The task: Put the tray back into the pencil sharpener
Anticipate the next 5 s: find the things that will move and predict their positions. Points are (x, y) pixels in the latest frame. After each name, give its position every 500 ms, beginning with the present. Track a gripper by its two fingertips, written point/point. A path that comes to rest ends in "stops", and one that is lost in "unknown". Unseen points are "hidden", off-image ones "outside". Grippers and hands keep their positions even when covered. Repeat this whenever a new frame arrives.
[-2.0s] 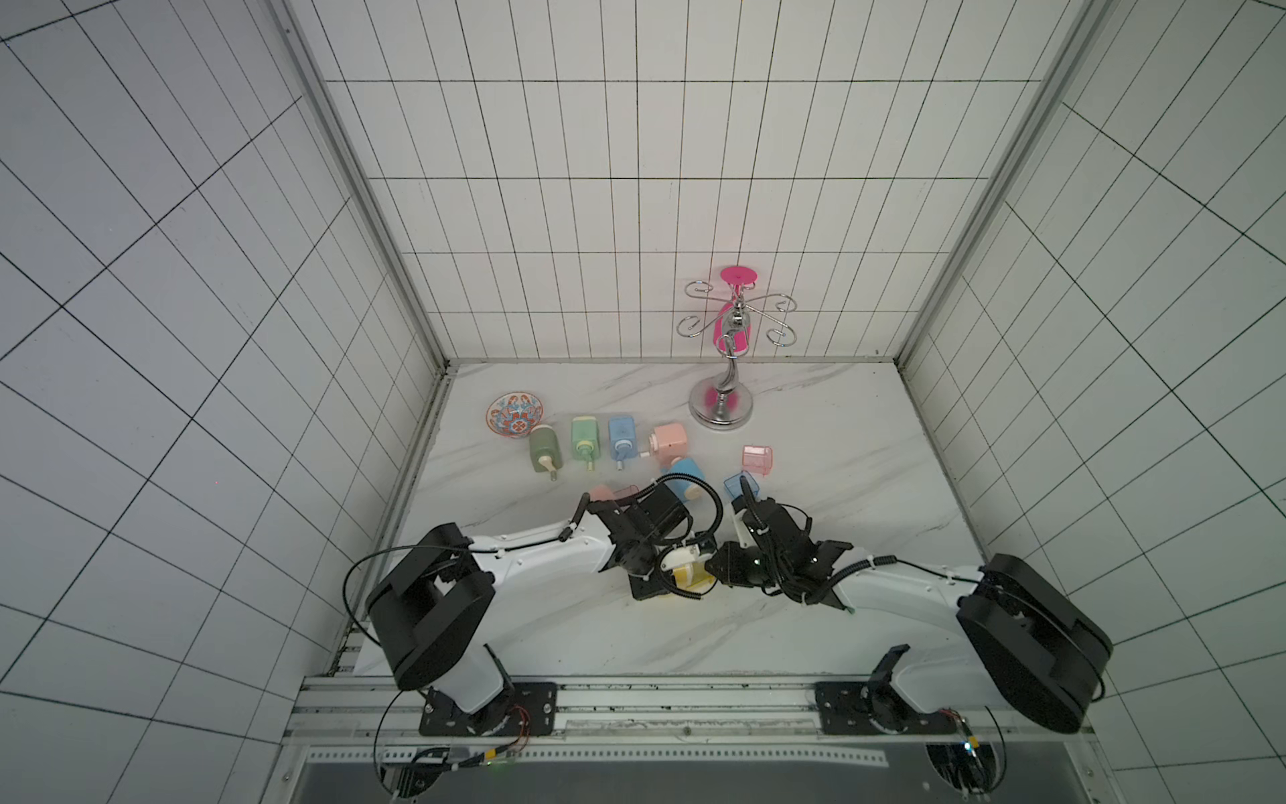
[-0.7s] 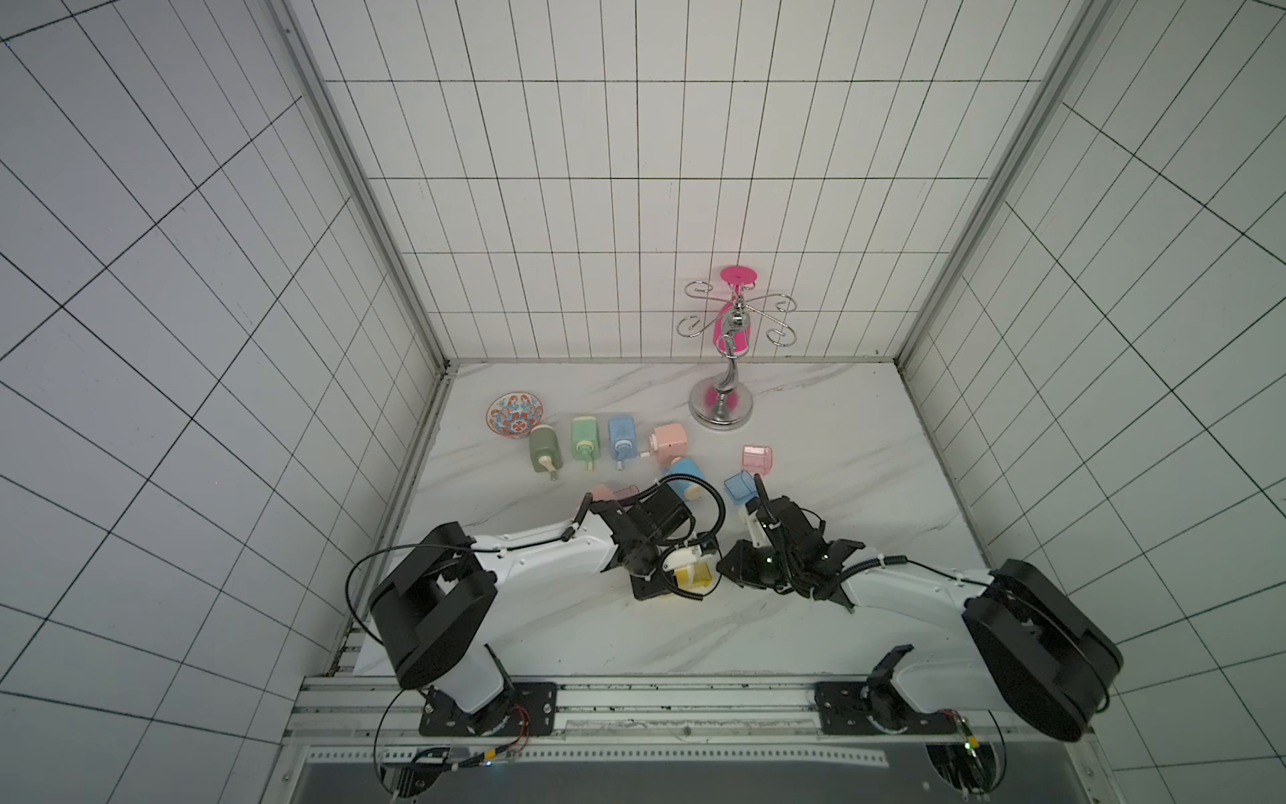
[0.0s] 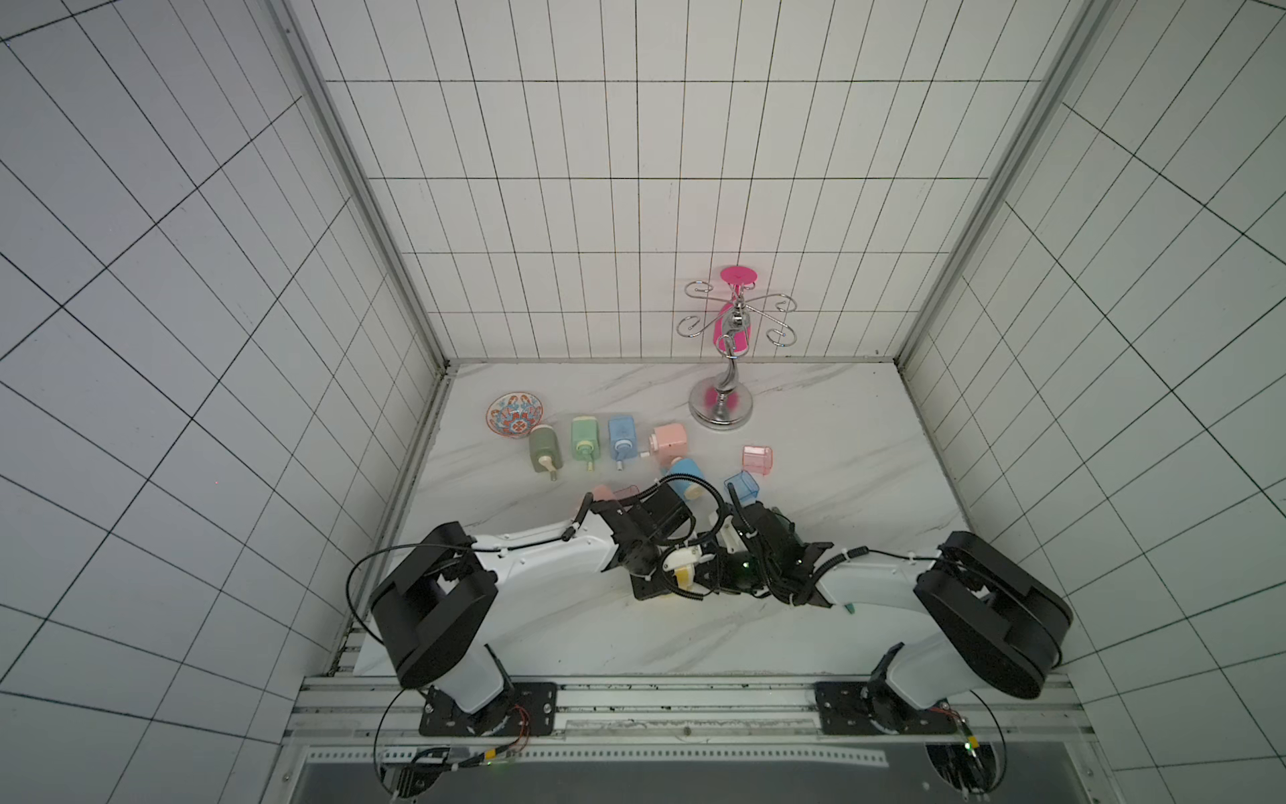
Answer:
yellow pencil sharpener: (667, 579) (667, 579) (620, 540) (573, 502) (544, 484) (543, 494) stops
left gripper: (675, 591)/(667, 563) (675, 591)/(667, 563) (633, 549)/(612, 534) (590, 507)/(557, 506) (564, 486)/(524, 492) (563, 492)/(522, 498) (563, 492)/(522, 498) (568, 494)/(518, 501) (570, 487)/(508, 495) (565, 452)/(524, 452) (573, 462)/(540, 453)
right gripper: (695, 577)/(695, 569) (711, 565)/(711, 557) (734, 557)/(736, 548) (758, 549)/(761, 540) (771, 545)/(775, 535) (770, 545)/(774, 535) (772, 545)/(776, 535) (772, 545)/(776, 535) (773, 545)/(777, 535) (766, 551)/(770, 541) (717, 540)/(721, 530)

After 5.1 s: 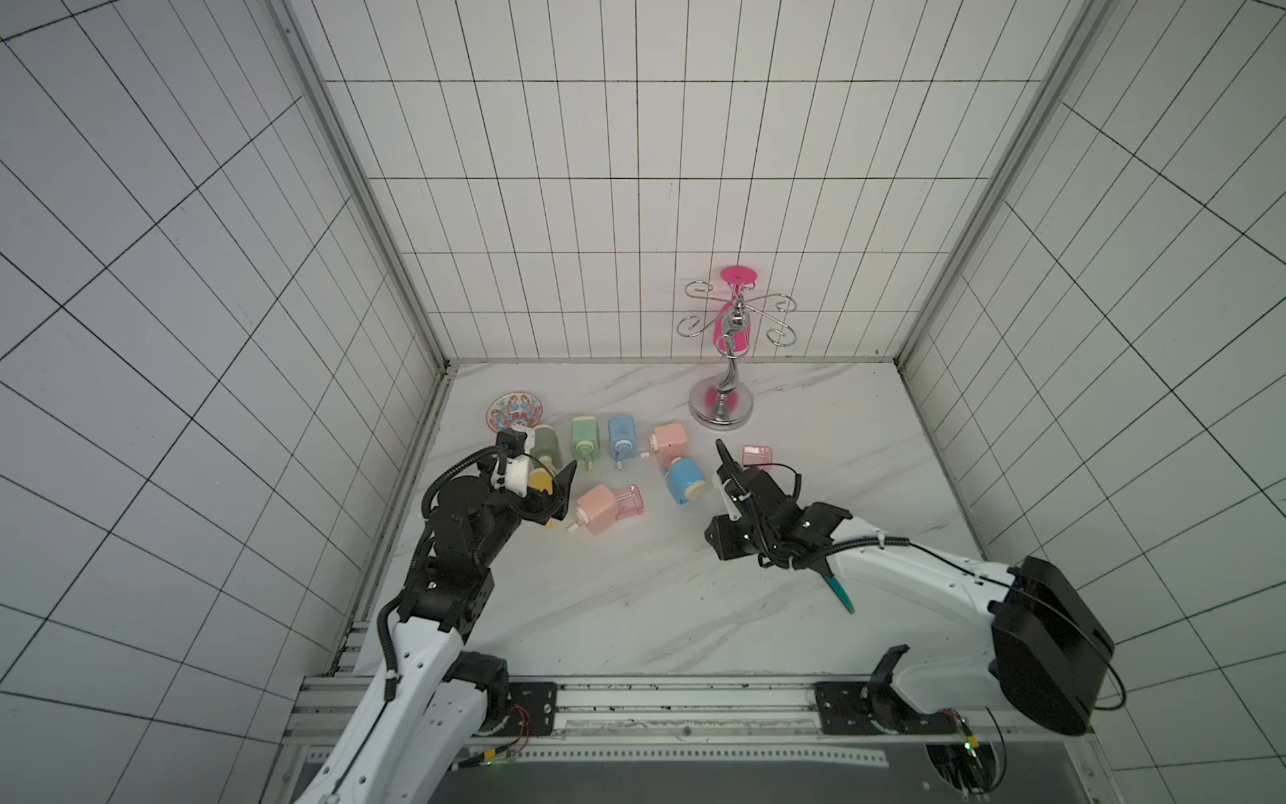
left gripper: (575, 466)/(543, 456) (593, 486)/(561, 460) (612, 513)/(588, 479) (609, 516)/(585, 484) (608, 512)/(584, 482) (606, 509)/(582, 480) (606, 515)/(582, 485) (608, 520)/(585, 490) (606, 522)/(588, 493) (608, 525)/(593, 497) (614, 530)/(599, 501)
right gripper: (705, 537)/(709, 527) (657, 511)/(659, 500) (648, 494)/(650, 484) (637, 491)/(639, 481) (632, 495)/(634, 485) (629, 498)/(630, 488) (625, 498)/(625, 488) (622, 496)/(622, 486) (620, 494)/(620, 484) (621, 499)/(621, 489) (625, 505)/(625, 495)

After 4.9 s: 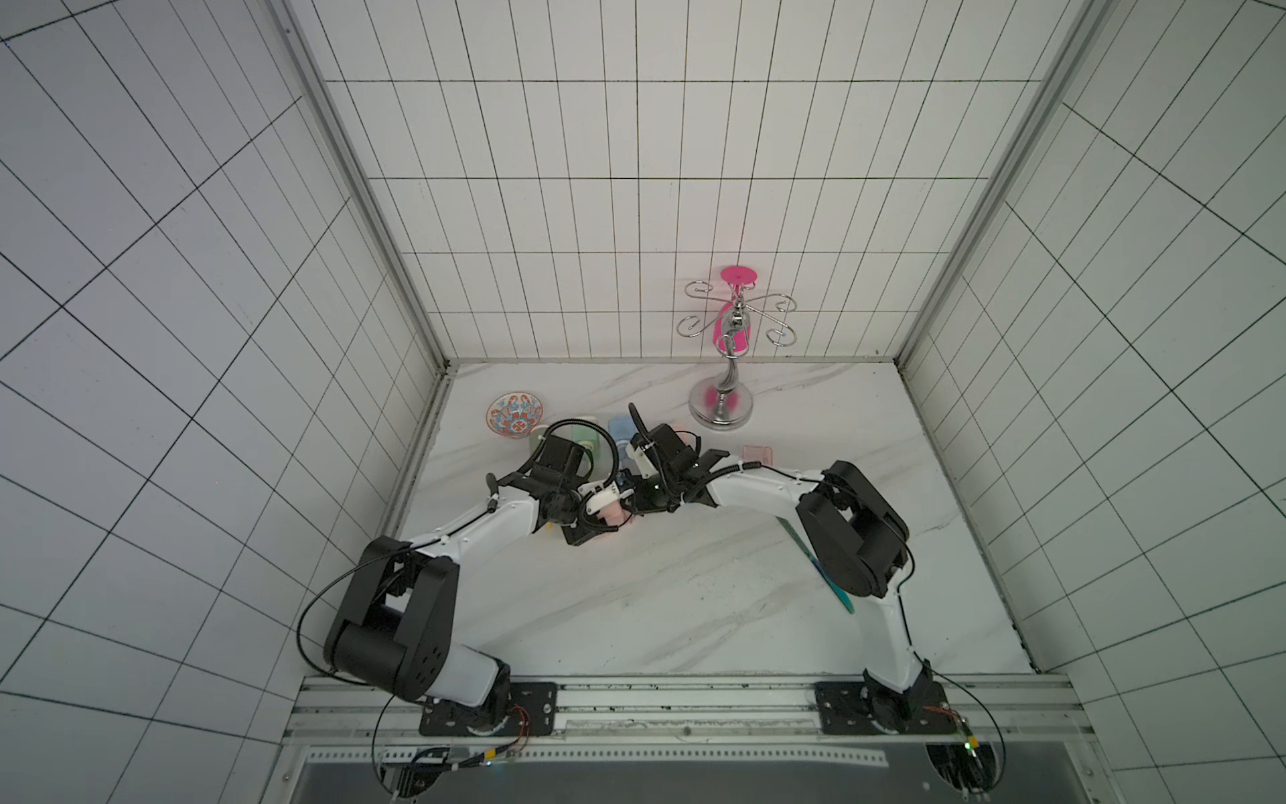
pink pencil sharpener: (605, 515) (605, 519) (604, 523) (602, 523) (599, 517) (592, 498) (585, 480) (578, 480) (581, 491) stops
left gripper: (613, 529)/(599, 500) (614, 535)/(599, 505) (613, 539)/(599, 509) (613, 539)/(599, 509) (611, 530)/(594, 504) (605, 505)/(579, 489) (599, 480)/(565, 474) (598, 481)/(561, 479) (605, 490)/(564, 490) stops
right gripper: (623, 505)/(623, 494) (630, 507)/(630, 497) (632, 514)/(632, 504) (626, 525)/(626, 515) (628, 523)/(629, 513) (645, 511)/(647, 502) (661, 498)/(665, 490) (691, 505)/(695, 497) (703, 509)/(707, 501) stops

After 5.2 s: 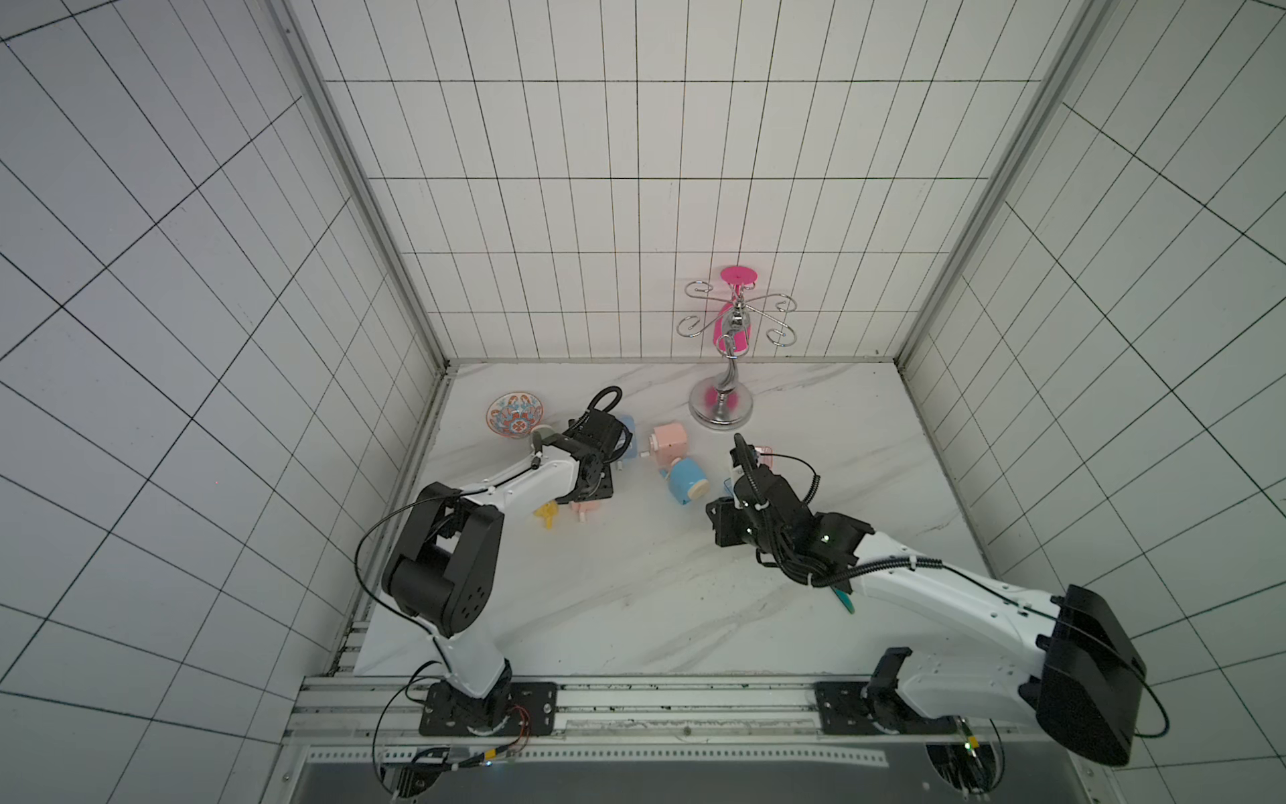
left gripper: (609, 492)/(565, 494) (612, 492)/(560, 496) (610, 461)/(561, 464) (614, 426)/(575, 424) (631, 452)/(597, 438) (679, 496)/(653, 470) (697, 496)/(669, 464) (667, 496)/(637, 473) (659, 498)/(631, 476) (663, 501)/(637, 477) (668, 504)/(644, 478)
right gripper: (707, 511)/(711, 503) (707, 511)/(711, 503) (714, 512)/(719, 504) (727, 507)/(733, 498) (735, 488)/(742, 478) (753, 468)/(760, 458) (786, 462)/(792, 452) (757, 476)/(763, 462) (748, 475)/(754, 463) stops

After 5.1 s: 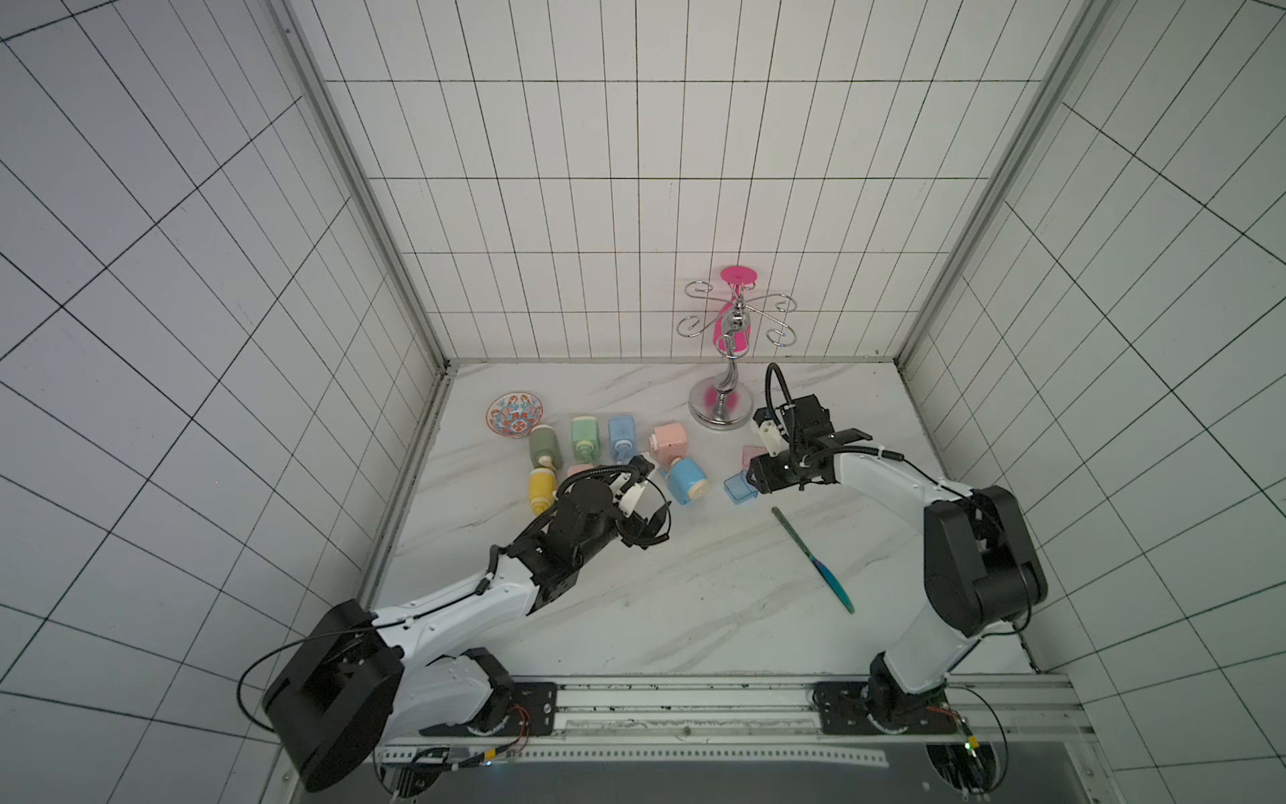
clear blue tray: (742, 486) (741, 486) (740, 486) (738, 486) (737, 498) (739, 515) stops
left gripper: (669, 505)/(645, 478) (668, 500)/(642, 475) (666, 495)/(639, 471) (661, 492)/(632, 469) (649, 488)/(614, 469) (637, 480)/(599, 466) (633, 478)/(595, 466) (633, 478)/(594, 466) (630, 476)/(592, 464) (623, 473)/(587, 461) (615, 471)/(578, 460)
right gripper: (748, 482)/(752, 472) (747, 485)/(751, 475) (746, 487)/(750, 479) (745, 488)/(749, 481) (743, 500)/(748, 494) (743, 517)/(749, 513) (741, 519)/(748, 515) (739, 521)/(747, 515) (728, 510)/(738, 499) (692, 499)/(712, 480) (679, 495)/(700, 471)

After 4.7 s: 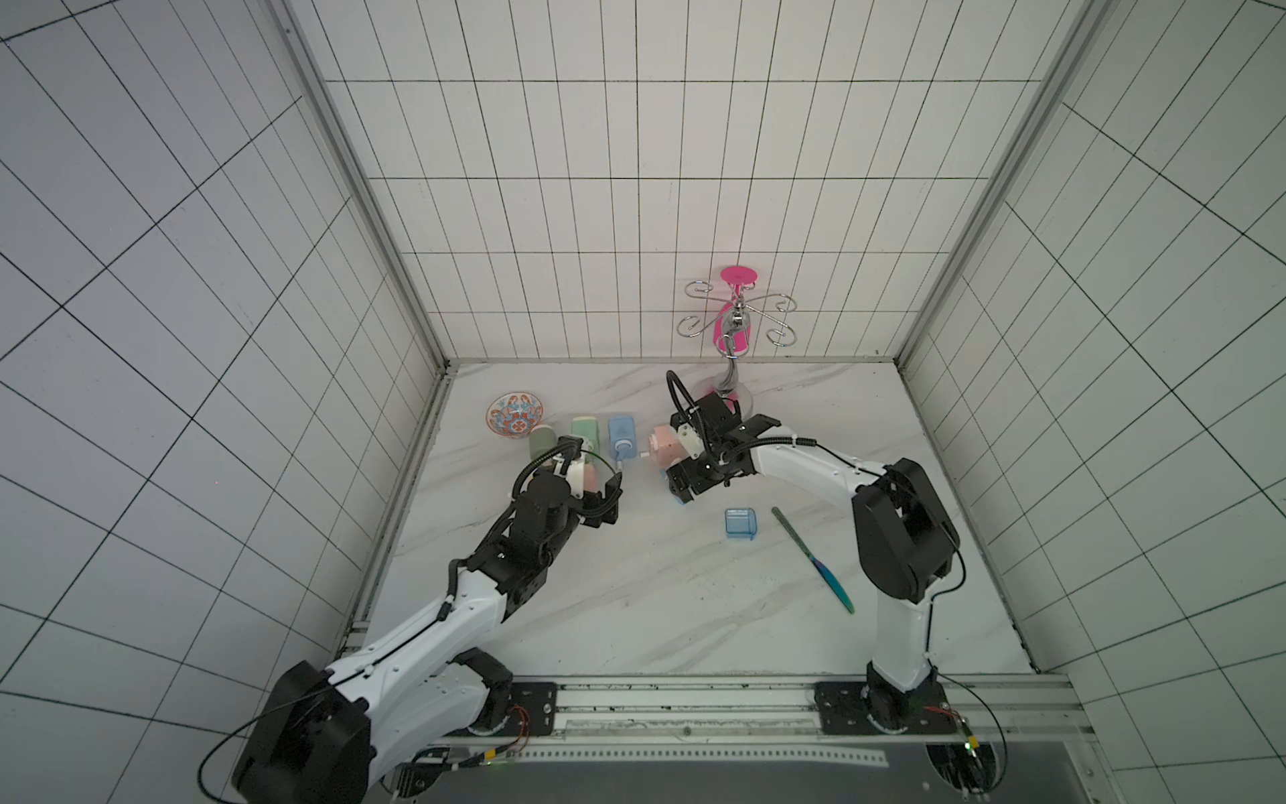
blue pencil sharpener: (685, 478) (682, 478) (680, 478) (678, 503) (677, 527) stops
left gripper: (621, 472)/(585, 460) (611, 470)/(574, 459) (601, 467)/(563, 458) (597, 471)/(558, 463) (595, 477)/(555, 469) (598, 481)/(558, 472) (624, 498)/(592, 477) (660, 533)/(644, 498) (674, 541)/(660, 505) stops
right gripper: (677, 494)/(701, 472) (681, 495)/(699, 470) (684, 496)/(698, 467) (686, 519)/(691, 488) (687, 541)/(685, 511) (684, 544)/(683, 509) (685, 531)/(698, 498) (729, 504)/(737, 490) (743, 511)/(748, 500) (741, 522)/(743, 511) (733, 531)/(733, 519)

